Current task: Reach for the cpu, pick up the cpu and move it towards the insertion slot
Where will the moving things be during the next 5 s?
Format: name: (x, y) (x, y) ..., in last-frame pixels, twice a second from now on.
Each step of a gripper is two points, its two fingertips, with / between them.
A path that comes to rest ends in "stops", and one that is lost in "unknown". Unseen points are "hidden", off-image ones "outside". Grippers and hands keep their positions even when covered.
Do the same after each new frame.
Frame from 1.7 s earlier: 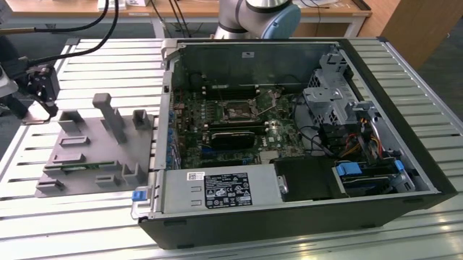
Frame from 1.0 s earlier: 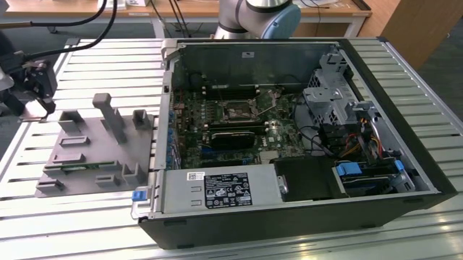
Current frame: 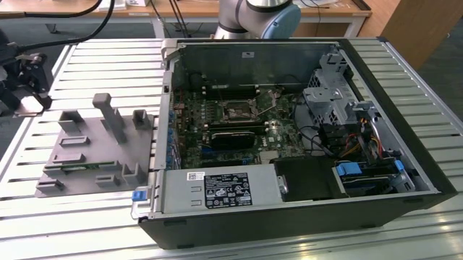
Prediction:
square silver CPU: (30, 106) (28, 104) (27, 103) (25, 101) (23, 99) (21, 97) (19, 95) (17, 91) (14, 88) (11, 86) (8, 82)
black two-finger gripper: (16, 108)/(47, 106) (14, 107)/(46, 104) (12, 105)/(45, 103) (11, 103)/(44, 101) (9, 101)/(42, 99) (7, 99)/(40, 97) (4, 97)/(38, 94) (2, 94)/(35, 91) (1, 91)/(33, 88) (0, 88)/(31, 84) (0, 84)/(28, 81)

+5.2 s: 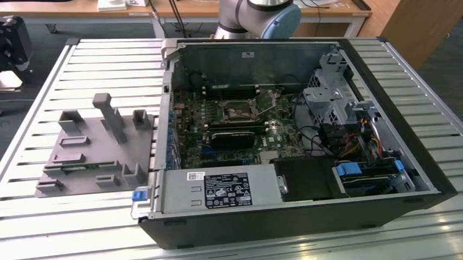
square silver CPU: (7, 81) (4, 76) (1, 72) (0, 68) (1, 65) (3, 64) (7, 64) (13, 64) (18, 63) (24, 63) (29, 63)
black two-finger gripper: (0, 83)/(27, 79) (0, 79)/(23, 75) (0, 74)/(20, 70) (0, 69)/(16, 66) (0, 66)/(17, 63) (0, 65)/(21, 61) (0, 65)/(27, 61) (0, 64)/(33, 61) (5, 64)/(39, 61) (10, 64)/(45, 61) (15, 64)/(50, 61)

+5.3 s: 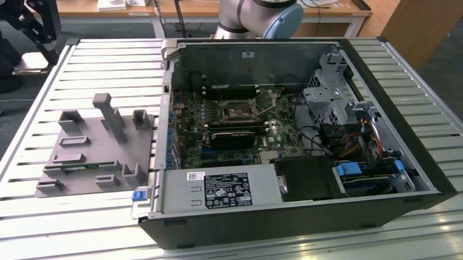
square silver CPU: (32, 63) (35, 63) (39, 63) (42, 63) (46, 62) (49, 62) (53, 62) (56, 62) (60, 62) (63, 62) (66, 62)
black two-finger gripper: (18, 64)/(53, 61) (21, 64)/(56, 61) (25, 64)/(59, 61) (28, 64)/(63, 61) (31, 64)/(66, 61) (34, 64)/(69, 61) (38, 64)/(72, 61) (41, 64)/(76, 61) (44, 64)/(79, 61) (47, 64)/(82, 61) (50, 64)/(85, 61)

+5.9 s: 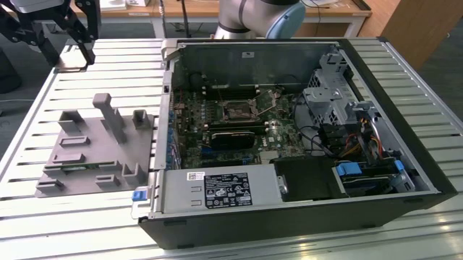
square silver CPU: (72, 61) (75, 61) (79, 61) (82, 61) (85, 61) (88, 61) (90, 61) (94, 61) (98, 61) (101, 61) (105, 61)
black two-finger gripper: (56, 64)/(90, 61) (59, 64)/(94, 61) (63, 64)/(98, 61) (66, 64)/(101, 61) (69, 64)/(104, 61) (72, 64)/(106, 61) (75, 64)/(109, 61) (78, 63)/(113, 61) (82, 63)/(116, 61) (85, 63)/(120, 61) (89, 63)/(124, 61)

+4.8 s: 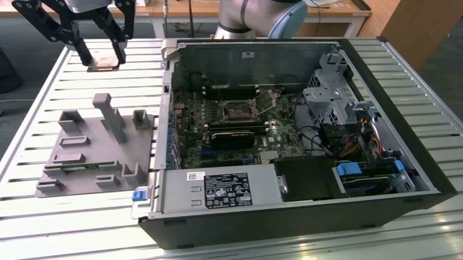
square silver CPU: (103, 61) (107, 61) (111, 61) (115, 61) (119, 61) (122, 60) (125, 60) (129, 60) (134, 60) (137, 60) (142, 60)
black two-finger gripper: (88, 63)/(122, 61) (91, 63)/(126, 61) (95, 63)/(129, 61) (99, 63)/(133, 61) (103, 63)/(137, 61) (106, 63)/(140, 61) (110, 63)/(144, 61) (113, 63)/(147, 61) (118, 62)/(151, 61) (122, 62)/(155, 60) (126, 62)/(160, 60)

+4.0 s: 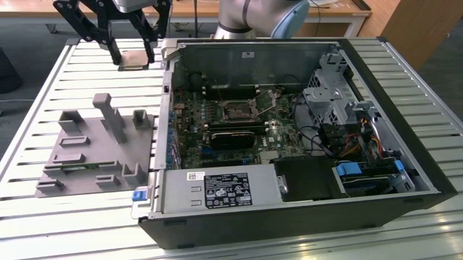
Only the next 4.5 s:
square silver CPU: (134, 60) (137, 60) (142, 60) (148, 59) (154, 59) (159, 58) (164, 58) (168, 57) (172, 57) (176, 57)
black two-finger gripper: (118, 62)/(151, 61) (122, 62)/(155, 60) (126, 62)/(160, 60) (132, 61)/(166, 59) (138, 61)/(171, 59) (144, 61)/(176, 59) (148, 61)/(180, 58) (152, 60)/(184, 58) (156, 60)/(189, 58) (161, 60)/(193, 58)

